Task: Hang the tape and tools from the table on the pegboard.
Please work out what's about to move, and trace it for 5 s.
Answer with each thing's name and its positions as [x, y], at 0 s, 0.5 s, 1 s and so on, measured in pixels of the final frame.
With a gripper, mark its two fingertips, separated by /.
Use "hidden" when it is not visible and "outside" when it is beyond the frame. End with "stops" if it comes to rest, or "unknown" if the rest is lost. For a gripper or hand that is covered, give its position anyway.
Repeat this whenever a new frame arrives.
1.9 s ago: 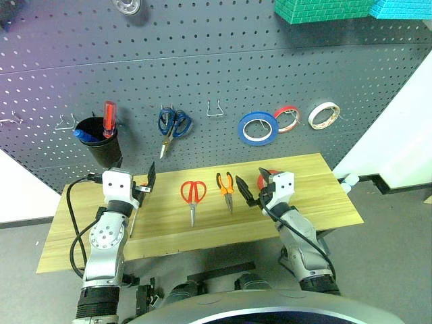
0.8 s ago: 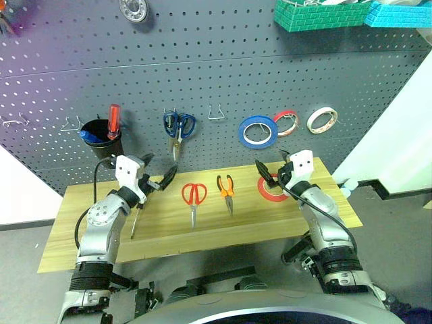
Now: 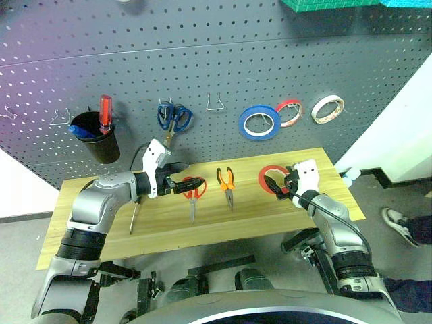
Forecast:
wide red tape roll: [275, 180] [281, 171] [284, 164] [286, 160] [286, 159] [287, 160] [294, 158] [310, 153] [327, 141] [336, 130] [331, 114]
orange and black pliers: [227, 186] [232, 178] [233, 170] [233, 167] [234, 165] [234, 165] [236, 165] [237, 168] [236, 173] [235, 176] [230, 176]
red-handled scissors: [194, 196] [197, 186] [196, 179] [196, 175] [196, 174] [196, 173] [198, 173] [199, 176] [199, 180] [199, 185] [195, 187]
left gripper: [190, 165]/[205, 180] [195, 160]/[211, 176] [195, 162]/[210, 178] [197, 156]/[212, 177] [197, 157]/[212, 180] [197, 155]/[212, 178] [197, 150]/[213, 172] [200, 142]/[216, 164] [204, 135]/[219, 158] [207, 131]/[222, 153] [208, 131]/[223, 153]
right gripper: [264, 176]/[286, 167] [258, 171]/[279, 162] [263, 174]/[283, 165] [266, 173]/[284, 163] [270, 170]/[281, 163] [272, 168]/[278, 164] [279, 164]/[284, 162] [292, 158]/[297, 156] [305, 144]/[311, 142] [312, 135]/[318, 133] [307, 120]/[313, 118]

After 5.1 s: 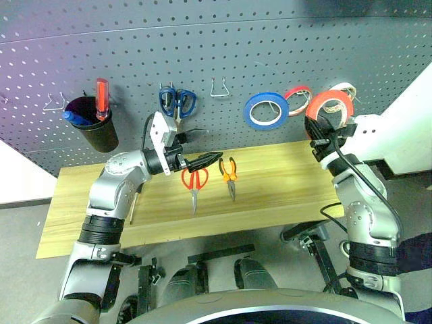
wide red tape roll: [329, 110] [315, 107] [309, 105] [306, 104] [307, 105] [308, 105] [309, 106] [320, 103] [326, 99] [332, 95] [335, 92]
orange and black pliers: [229, 176] [229, 176] [229, 176] [233, 177] [233, 177] [234, 177] [234, 177] [237, 173] [239, 170] [240, 168] [243, 165]
red-handled scissors: [194, 187] [194, 187] [194, 187] [197, 186] [197, 186] [198, 185] [198, 185] [201, 181] [202, 178] stops
left gripper: [209, 131]/[223, 153] [208, 132]/[223, 155] [209, 133]/[224, 157] [207, 135]/[222, 159] [199, 139]/[215, 162] [189, 145]/[206, 166] [180, 150]/[197, 171] [173, 154]/[192, 175] [171, 156]/[191, 177] stops
right gripper: [305, 117]/[311, 115] [293, 114]/[299, 112] [288, 113]/[294, 111] [286, 111]/[292, 109] [269, 125]/[284, 121] [250, 142]/[269, 138] [232, 159]/[253, 154] [228, 162]/[249, 157] [226, 164]/[245, 158] [224, 161]/[243, 156] [223, 151]/[243, 145]

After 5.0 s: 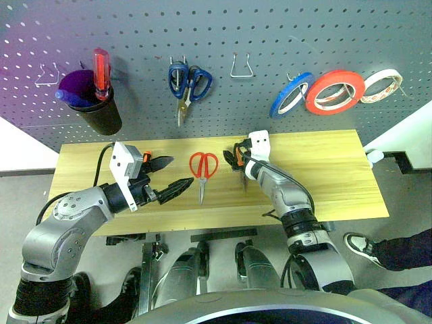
wide red tape roll: [335, 92] [333, 92] [333, 92] [336, 92] [336, 92] [335, 92] [335, 92] [334, 93] [331, 95] [321, 100] [318, 105]
orange and black pliers: [243, 165] [242, 164] [242, 165] [241, 165] [242, 165] [244, 164] [244, 165] [249, 158] [252, 144] [253, 126] [254, 86]
left gripper: [173, 158]/[194, 178] [174, 157]/[194, 178] [174, 156]/[194, 177] [173, 156]/[194, 176] [173, 156]/[194, 176] [173, 156]/[194, 176] [173, 153]/[194, 173] [175, 146]/[194, 165] [178, 138]/[196, 157] [184, 134]/[203, 153] [186, 132]/[205, 152]
right gripper: [223, 151]/[243, 145] [230, 157]/[246, 153] [229, 161]/[245, 157] [227, 161]/[242, 157] [232, 163]/[240, 160] [236, 163]/[243, 161] [235, 166]/[245, 163] [239, 159]/[251, 155] [242, 143]/[257, 140] [242, 128]/[260, 124] [242, 91]/[262, 88]

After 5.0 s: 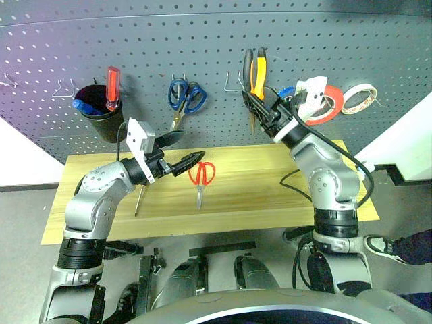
orange and black pliers: [254, 86] [248, 55] [242, 36] [240, 43] [242, 37] [248, 42] [246, 51] [242, 64] [237, 73] stops
right gripper: [242, 91]/[262, 88] [236, 60]/[257, 55] [228, 38]/[251, 34] [225, 46]/[248, 40] [228, 39]/[251, 34] [233, 46]/[256, 41] [232, 55]/[254, 50] [229, 67]/[251, 62] [221, 76]/[247, 67] [217, 78]/[247, 66] [231, 65]/[262, 52]

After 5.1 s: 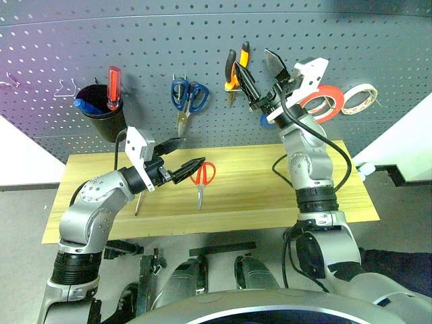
wide red tape roll: [318, 105] [318, 105] [318, 105] [319, 105] [321, 105] [320, 103] [319, 100] [318, 100] [319, 100] [321, 98] [324, 96]
orange and black pliers: [236, 76] [236, 76] [236, 76] [237, 75] [239, 74] [238, 72] [235, 70] [234, 70] [234, 70] [235, 67] [237, 63]
red-handled scissors: [201, 182] [201, 182] [201, 182] [202, 181] [202, 181] [201, 180] [199, 180] [199, 180] [201, 180] [199, 176] [195, 171]
left gripper: [186, 138]/[205, 158] [179, 146]/[199, 163] [173, 160]/[194, 171] [179, 174]/[199, 184] [184, 188]/[204, 196] [188, 191]/[208, 197] [191, 188]/[210, 193] [191, 186]/[206, 189] [195, 187]/[200, 189] [192, 184]/[196, 187] [187, 180]/[191, 182]
right gripper: [235, 62]/[265, 49] [247, 119]/[266, 96] [263, 178]/[269, 146] [258, 175]/[265, 142] [252, 171]/[260, 137] [250, 171]/[259, 137] [250, 171]/[260, 137] [251, 167]/[261, 134] [252, 160]/[263, 127] [252, 156]/[263, 123] [252, 154]/[264, 122]

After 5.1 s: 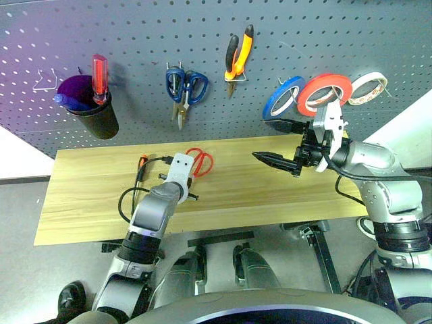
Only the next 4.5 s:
red-handled scissors: [194, 170] [192, 167] [195, 157] [190, 141] [180, 122] [178, 112] [181, 109] [184, 106] [183, 103] [188, 99]
left gripper: [186, 179]/[190, 182] [184, 173]/[188, 176] [187, 162]/[190, 164] [180, 144]/[184, 147] [167, 125]/[171, 129] [166, 116]/[170, 120] [170, 114]/[174, 118] [174, 113]/[178, 116] [173, 109]/[178, 112] [166, 110]/[180, 119]
right gripper: [252, 153]/[264, 122] [253, 151]/[265, 120] [256, 152]/[267, 121] [268, 158]/[276, 126] [287, 161]/[291, 128] [294, 159]/[298, 126] [291, 160]/[296, 127] [289, 162]/[293, 127] [285, 162]/[288, 127] [295, 157]/[294, 122]

